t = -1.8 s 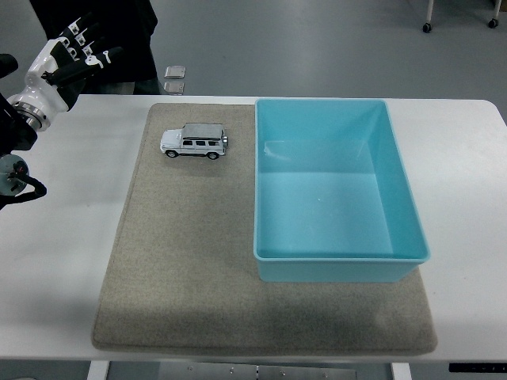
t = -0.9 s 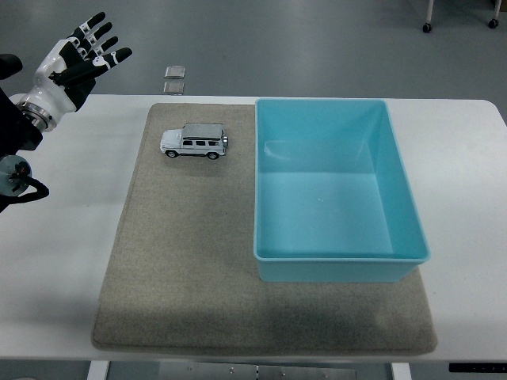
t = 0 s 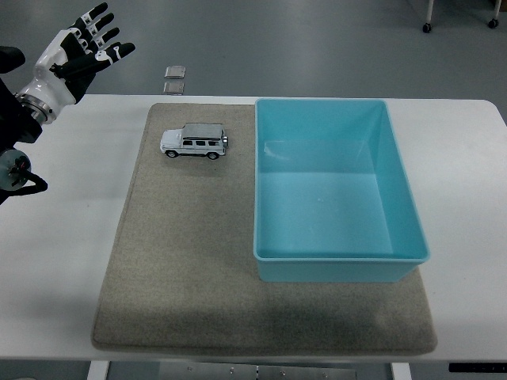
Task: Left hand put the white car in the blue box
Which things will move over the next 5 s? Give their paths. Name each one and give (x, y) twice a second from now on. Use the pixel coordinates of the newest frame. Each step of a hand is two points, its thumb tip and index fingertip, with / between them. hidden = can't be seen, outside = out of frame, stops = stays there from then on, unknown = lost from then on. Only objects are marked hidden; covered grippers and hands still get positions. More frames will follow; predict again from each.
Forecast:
white toy car: (195, 141) (195, 141) (195, 141) (195, 141) (195, 141) (195, 141) (195, 141) (195, 141) (195, 141) (196, 140) (188, 117)
left robot hand: (134, 46)/(106, 5) (161, 82)/(141, 16) (179, 121)/(182, 57) (188, 145)/(204, 86) (190, 157)/(209, 102) (194, 159)/(213, 109) (199, 158)/(217, 113) (200, 158)/(218, 117) (200, 158)/(215, 123) (202, 154)/(213, 123) (197, 131)/(204, 99)

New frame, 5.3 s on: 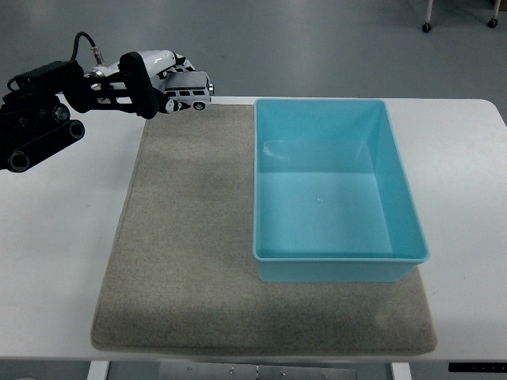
white toy car: (178, 91) (248, 81) (310, 147) (333, 226) (326, 230) stops
left robot hand: (189, 106)/(195, 72) (255, 100)/(270, 61) (311, 168)/(336, 132) (329, 245)/(361, 218) (321, 249)/(353, 224) (315, 255)/(368, 218) (339, 115)/(376, 28) (220, 14)/(192, 0) (162, 45)/(130, 11) (137, 65)/(107, 38) (129, 68)/(98, 42)

